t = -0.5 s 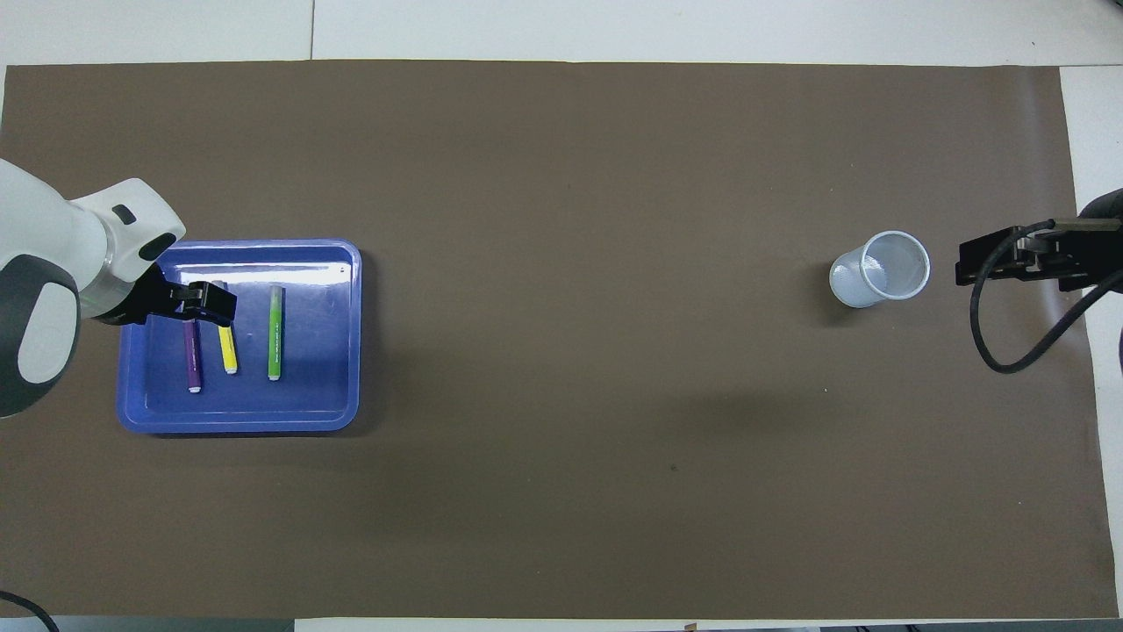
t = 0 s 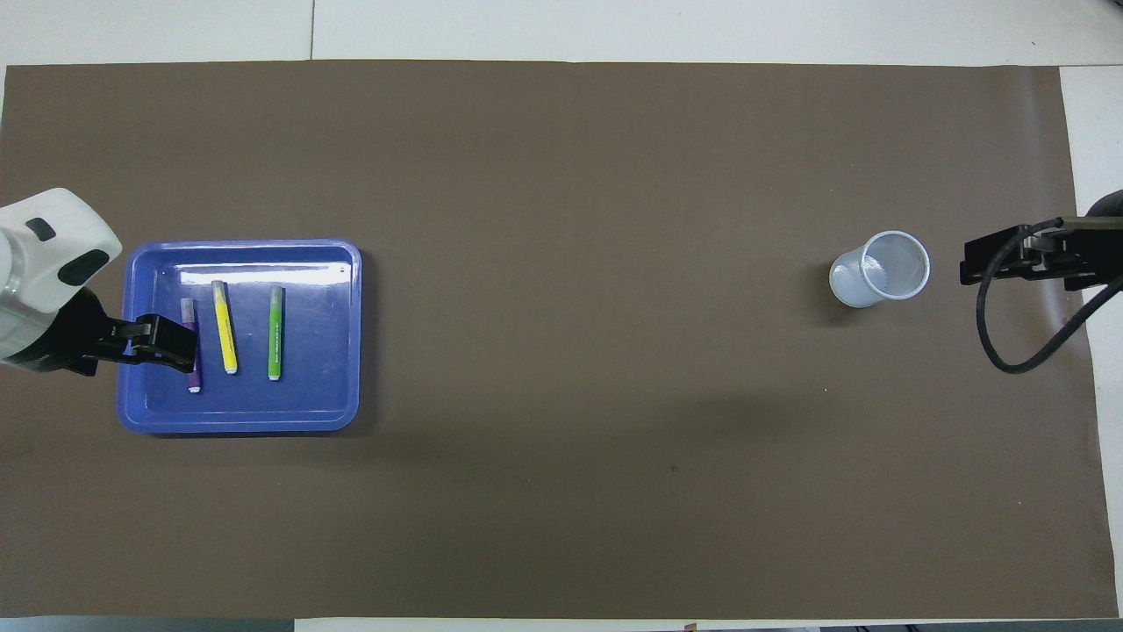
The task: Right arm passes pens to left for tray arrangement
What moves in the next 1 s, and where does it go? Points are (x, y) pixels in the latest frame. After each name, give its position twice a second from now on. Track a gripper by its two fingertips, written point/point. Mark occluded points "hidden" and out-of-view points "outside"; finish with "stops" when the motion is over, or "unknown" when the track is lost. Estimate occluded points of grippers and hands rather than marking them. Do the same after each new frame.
robot's left gripper: (165, 360)/(68, 364) (161, 334)/(64, 339) (155, 318)/(55, 322)

